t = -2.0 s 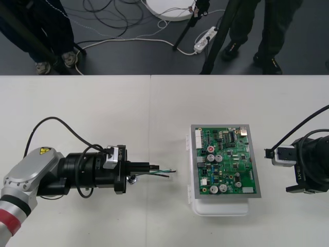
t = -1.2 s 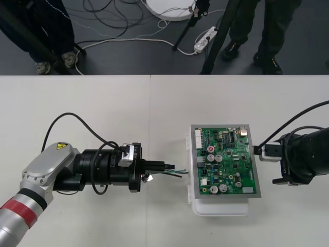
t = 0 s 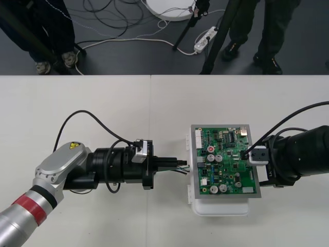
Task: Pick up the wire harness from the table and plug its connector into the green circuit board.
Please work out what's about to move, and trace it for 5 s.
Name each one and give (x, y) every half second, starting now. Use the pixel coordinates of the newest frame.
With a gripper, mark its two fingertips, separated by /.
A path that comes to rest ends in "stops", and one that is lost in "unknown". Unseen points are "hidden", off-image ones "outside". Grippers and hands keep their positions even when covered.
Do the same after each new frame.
wire harness with connector: (175, 167) (178, 167) (180, 169) (181, 169) (181, 169) (182, 169) (182, 169) (182, 169) (182, 169) (182, 169) (177, 168)
robot's left gripper: (177, 165)/(177, 164) (183, 164)/(183, 163) (186, 167)/(186, 166) (187, 168)/(187, 167) (188, 168)/(188, 167) (188, 167)/(188, 166) (188, 167)/(188, 166) (189, 167)/(189, 166) (189, 167)/(189, 166) (188, 167)/(188, 166) (185, 167)/(185, 165)

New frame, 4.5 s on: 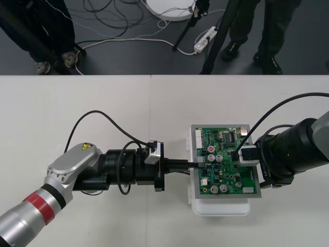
wire harness with connector: (182, 169) (177, 168) (172, 167) (168, 167) (168, 168) (173, 170) (176, 169) (178, 168) (178, 167) (179, 169) (180, 169)
robot's left gripper: (188, 167)/(188, 166) (185, 167)/(185, 165) (178, 165)/(178, 164) (170, 165)/(170, 163) (171, 167)/(171, 166) (179, 169)/(179, 167) (183, 168)/(183, 167) (184, 165)/(184, 164) (184, 165)/(184, 164) (185, 167)/(185, 166) (187, 168)/(187, 166)

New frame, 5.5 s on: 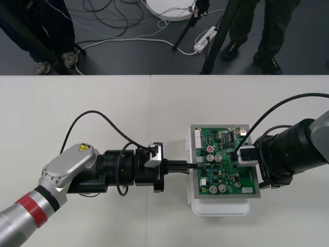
robot's left gripper: (187, 168)/(187, 167) (188, 168)/(187, 166) (188, 168)/(188, 166) (188, 167)/(188, 166) (188, 168)/(188, 166) (188, 168)/(188, 166) (188, 168)/(188, 166) (191, 167)/(191, 166) (193, 167)/(193, 166) (194, 171)/(193, 163) (193, 180)/(188, 145)

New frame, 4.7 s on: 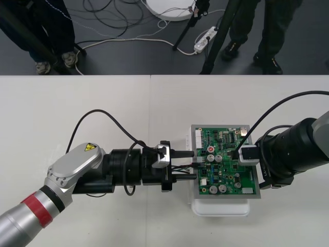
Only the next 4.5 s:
robot's left gripper: (196, 176)/(194, 156) (185, 179)/(181, 145) (147, 173)/(142, 141) (99, 182)/(97, 145) (51, 190)/(56, 149) (33, 165)/(43, 128) (32, 152)/(41, 115) (34, 154)/(44, 118) stops
robot's right gripper: (260, 184)/(252, 152) (268, 179)/(262, 147) (287, 175)/(279, 140) (285, 164)/(278, 126) (293, 162)/(286, 121) (297, 169)/(292, 126) (302, 164)/(298, 121) (306, 174)/(298, 128) (309, 182)/(298, 136) (309, 182)/(298, 136)

